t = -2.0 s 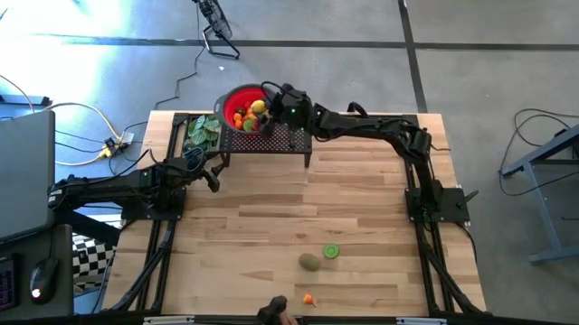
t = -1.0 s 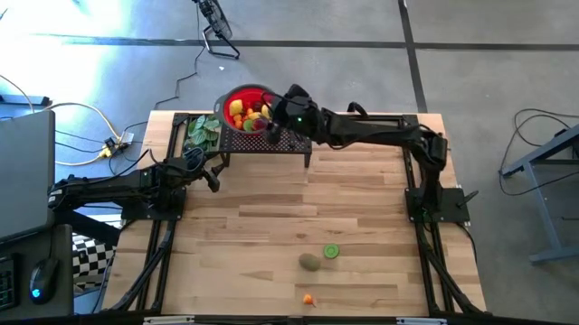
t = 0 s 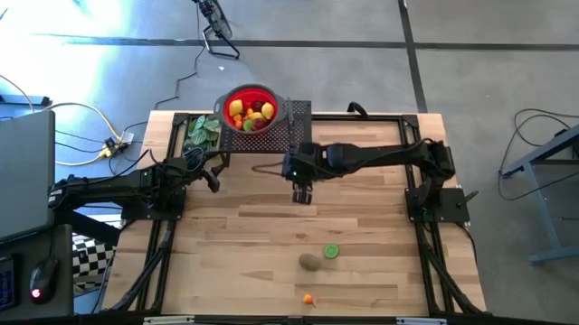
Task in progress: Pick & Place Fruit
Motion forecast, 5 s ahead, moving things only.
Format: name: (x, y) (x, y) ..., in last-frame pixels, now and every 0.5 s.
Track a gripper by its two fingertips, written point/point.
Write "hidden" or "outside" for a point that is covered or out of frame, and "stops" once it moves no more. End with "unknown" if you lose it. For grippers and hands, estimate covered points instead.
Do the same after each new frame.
robot's right gripper: (294, 176)/(294, 175) (306, 216)/(306, 215) (312, 233)/(312, 231) (312, 247)/(319, 232) (311, 268)/(318, 247) (305, 268)/(312, 248) (301, 269)/(308, 249) (301, 270)/(308, 250) (302, 268)/(308, 253) (302, 268)/(307, 255) (292, 259)/(297, 248)

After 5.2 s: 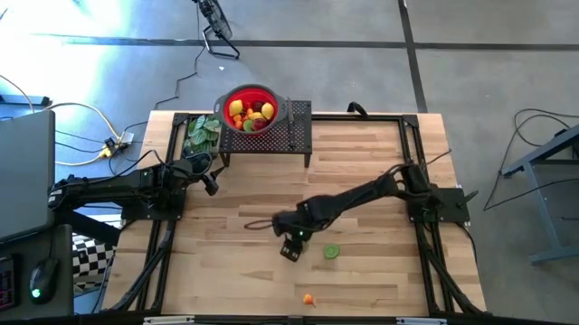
whole brown kiwi: hidden hidden (263, 140) (256, 115) (253, 112) (255, 104) (260, 97) (259, 100) (254, 105) stops
robot's right gripper: (290, 250)/(296, 239) (273, 193)/(280, 184) (256, 138)/(264, 128) (247, 114)/(257, 105) (246, 109)/(256, 101) (251, 101)/(261, 93) (251, 101)/(259, 93) (253, 101)/(261, 91) (248, 105)/(259, 91) (254, 108)/(263, 95) (267, 124)/(273, 115)

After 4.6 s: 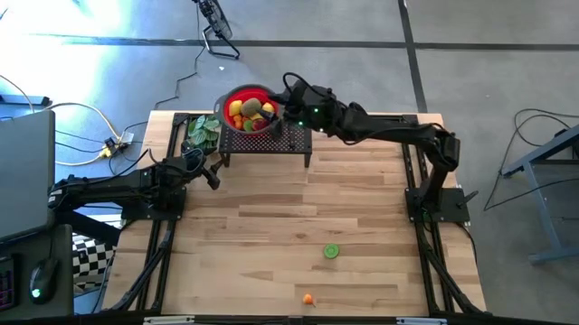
robot's right gripper: (259, 109)/(267, 97) (269, 128)/(273, 121) (271, 147)/(271, 147) (279, 166)/(279, 166) (296, 189)/(296, 189) (313, 208)/(313, 208) (325, 223)/(325, 223) (333, 232)/(337, 229) (326, 235)/(343, 224) (326, 237)/(342, 225) (325, 249)/(339, 235)

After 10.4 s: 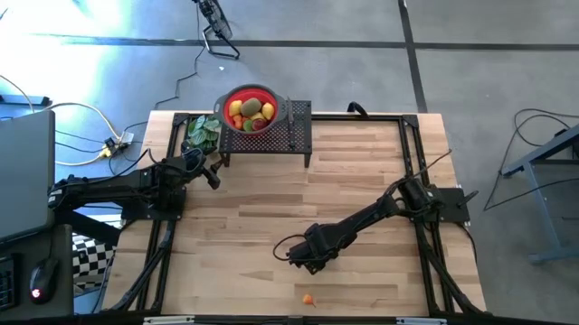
green kiwi half: hidden hidden hidden hidden hidden hidden hidden (268, 126) (264, 115) (267, 114) (270, 117)
robot's right gripper: (325, 259)/(339, 247) (326, 259)/(338, 247) (327, 259)/(338, 249) (325, 257)/(336, 247) (325, 259)/(335, 248) (317, 245)/(328, 235) (292, 191)/(303, 183) (261, 128)/(273, 119) (256, 111)/(268, 104) (251, 114)/(271, 102) (252, 134)/(266, 118)

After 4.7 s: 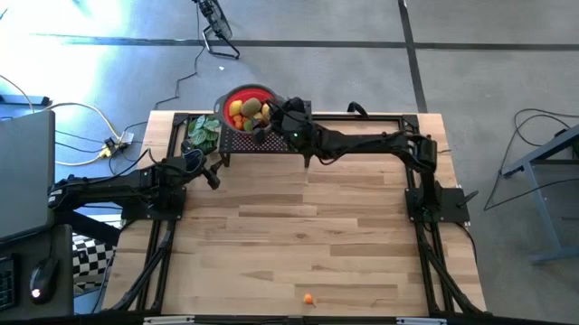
robot's left gripper: (217, 148)/(225, 158) (217, 148)/(225, 158) (218, 148)/(226, 158) (219, 150)/(227, 161) (221, 150)/(229, 161) (234, 174)/(235, 186) stops
robot's right gripper: (250, 114)/(269, 100) (257, 152)/(268, 136) (268, 206)/(273, 192) (279, 172)/(284, 162) (283, 147)/(286, 142) (294, 189)/(296, 185) (320, 241)/(321, 240) (335, 268)/(335, 268) (303, 275)/(303, 275) (289, 277)/(289, 277) (302, 302)/(302, 302)

